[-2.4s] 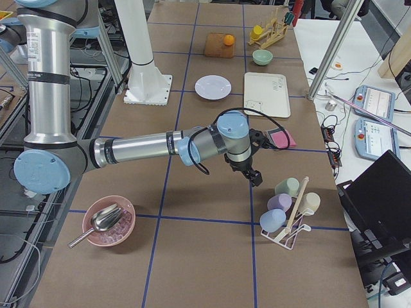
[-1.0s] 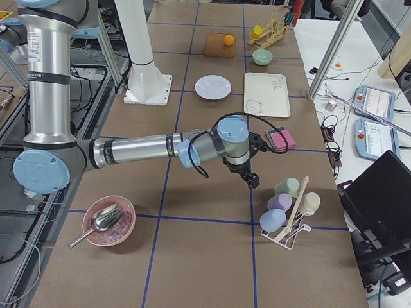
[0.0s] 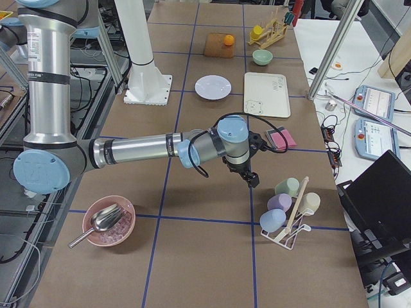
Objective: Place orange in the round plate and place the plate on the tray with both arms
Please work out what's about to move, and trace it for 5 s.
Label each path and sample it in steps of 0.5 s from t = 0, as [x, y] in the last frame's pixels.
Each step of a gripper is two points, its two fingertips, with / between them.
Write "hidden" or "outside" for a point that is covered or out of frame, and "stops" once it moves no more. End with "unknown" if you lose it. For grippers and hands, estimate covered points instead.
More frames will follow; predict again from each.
orange: [229, 40] [229, 40] [229, 40] [229, 40] [229, 40] [229, 40] [229, 40] [229, 41] [228, 49] [220, 62] [207, 79]
robot's left gripper: outside outside outside/[236, 2] [241, 13]/[236, 19] [234, 29]/[228, 34] [232, 34]/[226, 39] [231, 36]/[225, 42] [232, 39]/[226, 44] [233, 46]/[229, 49] [220, 63]/[217, 66] [208, 79]/[205, 85]

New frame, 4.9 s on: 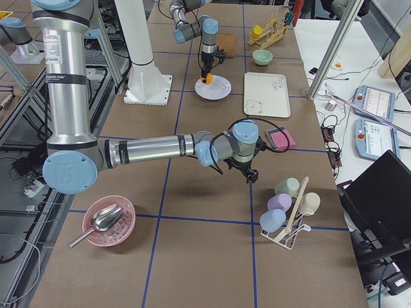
orange: [207, 79] [208, 83] [210, 87] [210, 89] hidden hidden hidden hidden hidden hidden [211, 89]
robot's left gripper: [208, 77]/[205, 83] [210, 87]/[206, 93] [212, 86]/[208, 92] [223, 67]/[218, 74] [232, 33]/[226, 38] [245, 20]/[238, 24] [251, 13]/[244, 18] stops
robot's right gripper: [231, 169]/[248, 181] [231, 169]/[247, 181] [231, 169]/[247, 181] [233, 164]/[249, 176] [232, 139]/[242, 155] [234, 118]/[236, 134] [226, 97]/[223, 112] [216, 85]/[213, 100] stops

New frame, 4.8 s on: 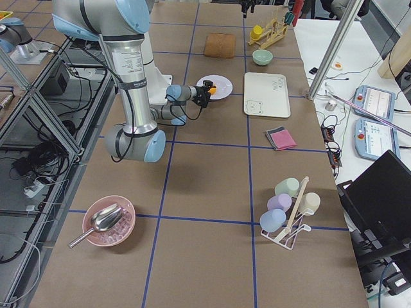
orange: [211, 89] [212, 88] [221, 83] [232, 77] [248, 79] [267, 86] [273, 89] stops
white round plate: [214, 87] [214, 87] [221, 82] [229, 77] [243, 79] [262, 85] [268, 88] stops
robot's right gripper: [216, 87]/[211, 100] [216, 88]/[213, 99] [216, 93]/[215, 94] [222, 85]/[222, 86] [246, 84]/[245, 85] [263, 91]/[263, 91] [263, 91]/[262, 94] [256, 81]/[249, 93] [248, 80]/[244, 96] [256, 104]/[258, 120] [253, 141]/[264, 155]

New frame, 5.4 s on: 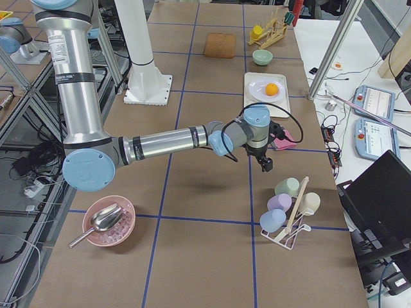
robot's right gripper: [250, 156]/[264, 170] [252, 164]/[267, 180] [249, 170]/[263, 187] [244, 171]/[257, 189] [242, 170]/[255, 189] [237, 169]/[250, 187] [235, 170]/[249, 187] [235, 170]/[249, 187] [237, 168]/[251, 185] stops

